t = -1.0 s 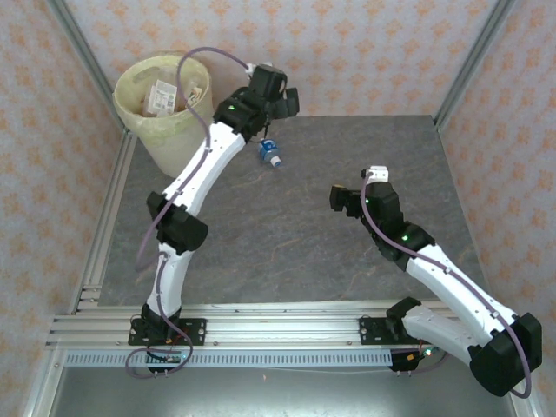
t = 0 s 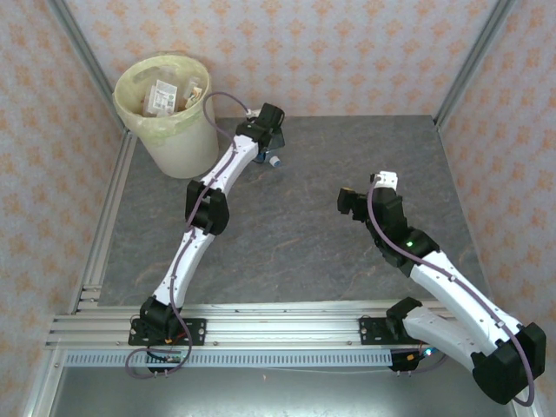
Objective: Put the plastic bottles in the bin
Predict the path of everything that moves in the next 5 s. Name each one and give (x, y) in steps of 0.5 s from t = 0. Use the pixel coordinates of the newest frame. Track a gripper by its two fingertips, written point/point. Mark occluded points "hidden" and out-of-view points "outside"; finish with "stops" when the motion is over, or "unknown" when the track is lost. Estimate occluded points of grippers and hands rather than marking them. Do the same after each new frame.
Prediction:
blue-labelled plastic bottle: (264, 149) (260, 149) (259, 149) (257, 136) (252, 108) (205, 89) (179, 88) (157, 92) (136, 95) stops
robot's left gripper: (246, 145)/(272, 139) (245, 149)/(267, 142) (249, 149)/(265, 144) (249, 142)/(266, 139) (244, 101)/(264, 99) (196, 83)/(218, 81) (142, 64)/(164, 62) (118, 69)/(139, 67) (114, 69)/(148, 68) (114, 68)/(148, 62) (114, 66)/(145, 55)
robot's right gripper: (348, 190)/(381, 194) (348, 191)/(382, 195) (349, 191)/(382, 196) (342, 195)/(374, 197) (333, 189)/(363, 190) (321, 191)/(347, 184) (319, 192)/(345, 182) (319, 192)/(346, 182) (320, 192)/(347, 182) (326, 188)/(355, 181) (334, 185)/(365, 182)

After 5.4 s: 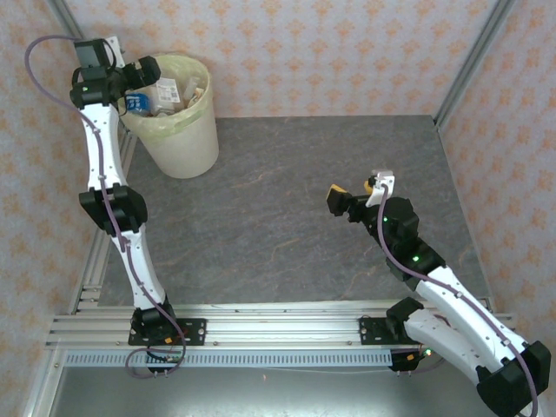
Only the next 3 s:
robot's left gripper: (124, 76)/(152, 67) (125, 83)/(156, 73) (123, 188)/(155, 172) (129, 220)/(157, 202) (165, 200)/(194, 194) stops
robot's right gripper: (334, 186)/(365, 183) (346, 181)/(378, 182) (395, 192)/(427, 205) (399, 202)/(427, 216) (381, 191)/(410, 199) (375, 190)/(403, 197) (376, 188)/(404, 195)

